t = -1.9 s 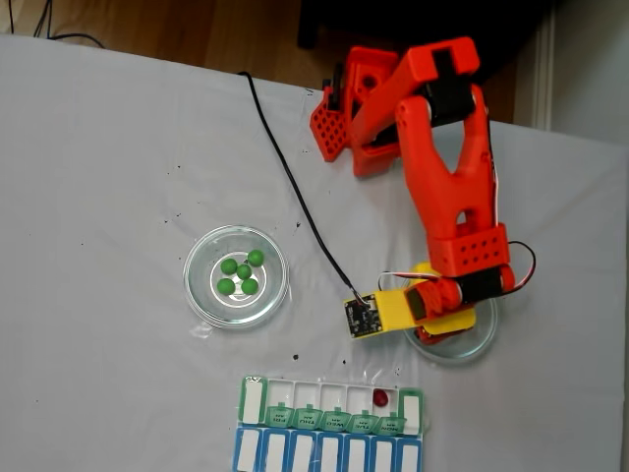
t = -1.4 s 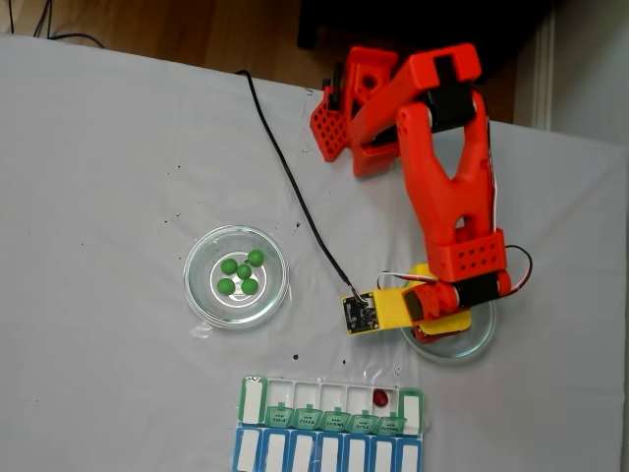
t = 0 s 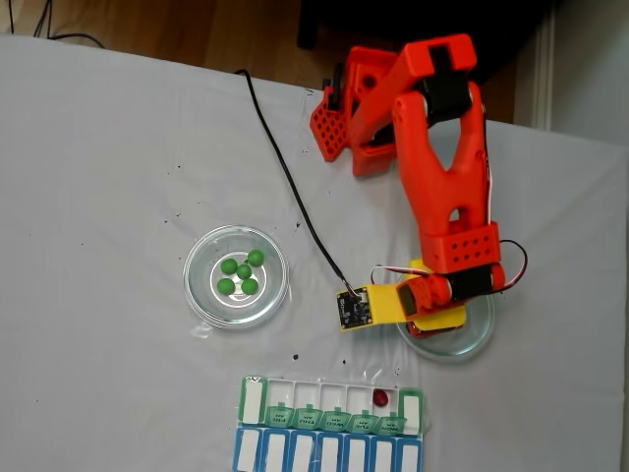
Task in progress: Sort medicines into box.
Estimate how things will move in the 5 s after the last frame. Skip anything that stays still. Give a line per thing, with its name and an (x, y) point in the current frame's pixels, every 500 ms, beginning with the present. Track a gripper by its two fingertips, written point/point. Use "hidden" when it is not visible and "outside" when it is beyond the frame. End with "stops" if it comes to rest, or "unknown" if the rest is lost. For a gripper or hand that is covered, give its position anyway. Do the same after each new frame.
red round pill: hidden hidden hidden hidden hidden hidden hidden hidden hidden (440, 311) (422, 318)
robot gripper: (415, 327)/(413, 304) (414, 326)/(412, 303) (413, 324)/(411, 303) (413, 324)/(411, 304) (413, 324)/(411, 307) (413, 324)/(411, 308) (413, 324)/(411, 309) (427, 316)/(424, 301) (444, 311)/(439, 296) (444, 316)/(438, 302) (404, 346)/(400, 330)

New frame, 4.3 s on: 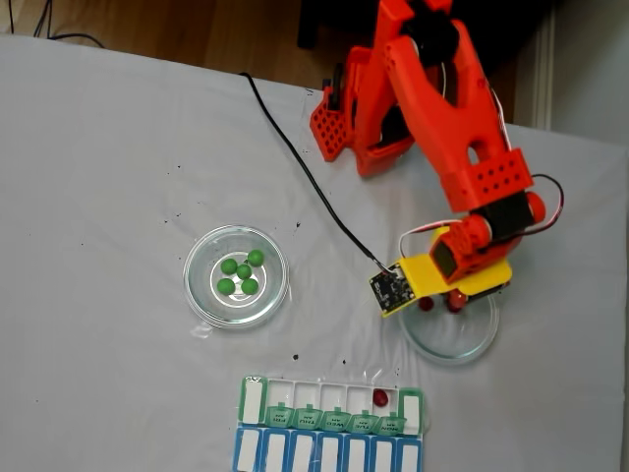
red round pill: (453, 306) (422, 318) hidden hidden hidden hidden hidden (354, 398) stops
red round pill: (426, 303) hidden hidden hidden hidden hidden hidden hidden hidden (418, 290) (418, 290)
robot gripper: (456, 309)/(450, 295) (426, 327)/(421, 312) (371, 373)/(370, 358) (356, 405)/(356, 389) (354, 411)/(354, 394) (358, 409)/(357, 391) (368, 404)/(367, 384) (396, 383)/(393, 362) (445, 344)/(437, 323) (461, 332)/(450, 312) (455, 327)/(443, 306)

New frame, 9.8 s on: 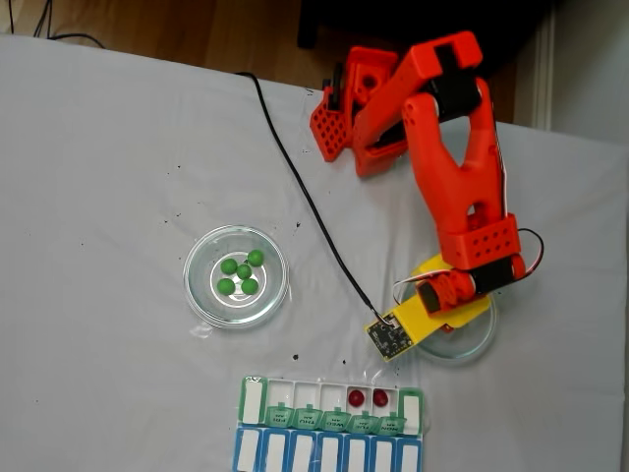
robot gripper: (445, 326)/(435, 309) (445, 326)/(436, 310) (445, 326)/(437, 312) (445, 326)/(437, 313) (445, 325)/(438, 311) (441, 325)/(433, 311) (411, 351)/(406, 336) (373, 373)/(371, 358) (336, 395)/(335, 380) (322, 406)/(323, 390) (325, 408)/(326, 392)

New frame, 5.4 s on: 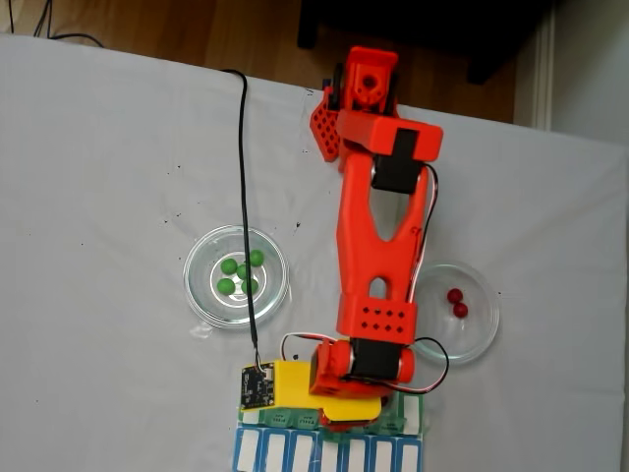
robot gripper: (327, 410)/(328, 394) (329, 409)/(330, 387) (364, 391)/(362, 370) (414, 360)/(409, 339) (441, 324)/(433, 304) (454, 302)/(444, 282) (460, 302)/(449, 283) (462, 305)/(452, 286) (472, 309)/(460, 289) (475, 311)/(463, 291) (477, 311)/(464, 291)

